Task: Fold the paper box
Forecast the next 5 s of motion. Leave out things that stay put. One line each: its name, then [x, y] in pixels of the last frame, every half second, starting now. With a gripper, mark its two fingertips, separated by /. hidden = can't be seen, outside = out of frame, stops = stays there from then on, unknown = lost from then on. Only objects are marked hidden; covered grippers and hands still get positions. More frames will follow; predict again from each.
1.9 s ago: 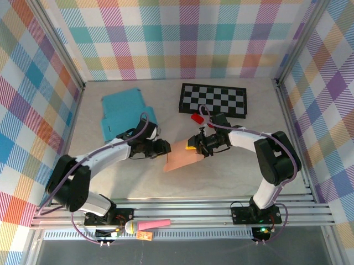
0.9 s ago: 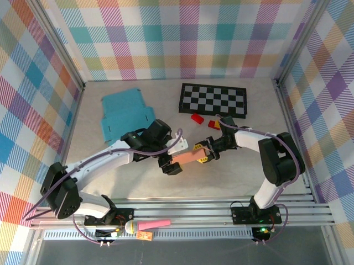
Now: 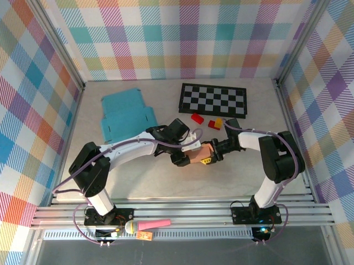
robot's left gripper: [184, 149]/[187, 161] [185, 150]/[188, 159] [185, 151]/[188, 159] [185, 151]/[188, 159] [185, 151]/[188, 159] [185, 151]/[188, 159] [185, 151]/[188, 158] [184, 150]/[188, 158] [181, 130]/[194, 146] [167, 123]/[172, 124] [165, 146]/[170, 148]
robot's right gripper: [198, 151]/[201, 161] [207, 144]/[213, 159] [221, 136]/[226, 139] [212, 146]/[218, 143] [210, 145]/[215, 142] [211, 144]/[212, 143] [210, 143]/[211, 143] [210, 144]/[210, 144] [208, 145]/[209, 145] [207, 144]/[207, 143] [206, 142]/[206, 142]

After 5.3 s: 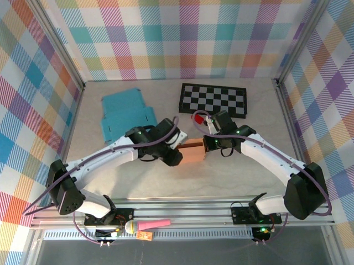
orange paper box: [188, 151] [188, 151] [185, 151] [183, 146] [182, 144] [181, 143] stops
robot's left gripper: [173, 156]/[178, 160] [180, 170]/[183, 173] [182, 163]/[186, 165] [183, 159]/[188, 161] [187, 152]/[193, 154] [190, 153]/[195, 154] stops
robot's right gripper: [205, 143]/[205, 143] [205, 143]/[205, 143] [203, 145]/[204, 145] [202, 148]/[202, 148] [200, 146]/[201, 146] [199, 143]/[200, 144] stops

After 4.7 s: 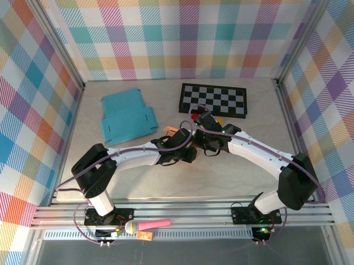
orange paper box: [180, 144] [179, 144] [174, 146] [168, 150] stops
robot's left gripper: [191, 153]/[194, 154] [191, 153]/[194, 155] [186, 156]/[191, 158] [171, 154]/[179, 156] [151, 134]/[159, 134] [139, 143]/[148, 145] [142, 143]/[147, 144] [146, 142]/[146, 142] [146, 145]/[146, 145] stops
robot's right gripper: [198, 142]/[198, 142] [197, 142]/[198, 142] [192, 146]/[192, 146] [185, 147]/[186, 147] [183, 147]/[183, 147] stops

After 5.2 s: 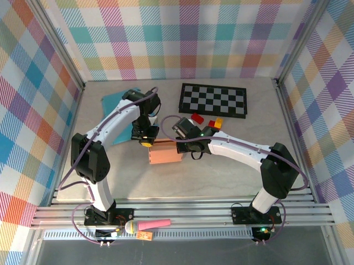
orange paper box: [165, 151] [165, 151] [166, 151] [170, 153] [170, 153] [171, 154] [171, 155] [170, 155] stops
robot's left gripper: [149, 146]/[149, 146] [150, 146]/[151, 146] [153, 146]/[153, 146] [154, 151]/[154, 151] [155, 151]/[155, 151] [156, 151]/[156, 151] [156, 154]/[156, 154] [158, 157]/[158, 157] [157, 158]/[157, 158] stops

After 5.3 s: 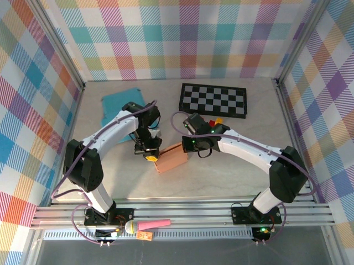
robot's left gripper: [155, 161]/[155, 161] [153, 162]/[153, 162] [150, 162]/[151, 162] [151, 166]/[151, 166] [152, 165]/[152, 165] [153, 165]/[153, 165] [153, 164]/[153, 164] [156, 159]/[162, 157] [147, 156]/[151, 152] [148, 163]/[151, 160] [148, 159]/[152, 155]
robot's right gripper: [184, 147]/[186, 147] [183, 149]/[185, 149] [182, 150]/[184, 150] [182, 153]/[185, 153] [180, 154]/[191, 155] [178, 146]/[190, 156] [177, 146]/[183, 158] [178, 149]/[183, 158] stops

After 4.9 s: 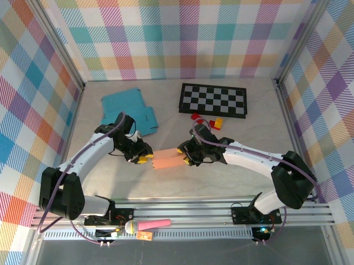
orange paper box: [169, 158] [171, 158] [180, 160] [192, 163] [203, 165] [209, 166] [209, 166] [216, 163] [234, 158] [242, 157] [242, 157]
robot's left gripper: [147, 160]/[152, 157] [152, 158]/[154, 156] [164, 162]/[165, 162] [179, 167]/[180, 167] [187, 169]/[192, 168] [184, 170]/[189, 168] [158, 153]/[163, 150] [149, 144]/[154, 141] [142, 138]/[150, 134] [124, 142]/[131, 137] [112, 133]/[115, 130]
robot's right gripper: [180, 151]/[184, 158] [181, 151]/[185, 157] [184, 146]/[192, 161] [193, 154]/[198, 166] [213, 159]/[217, 171] [216, 163]/[224, 174] [182, 168]/[194, 174] [185, 168]/[195, 175] [210, 147]/[217, 157] [204, 140]/[213, 150] [180, 148]/[190, 153]

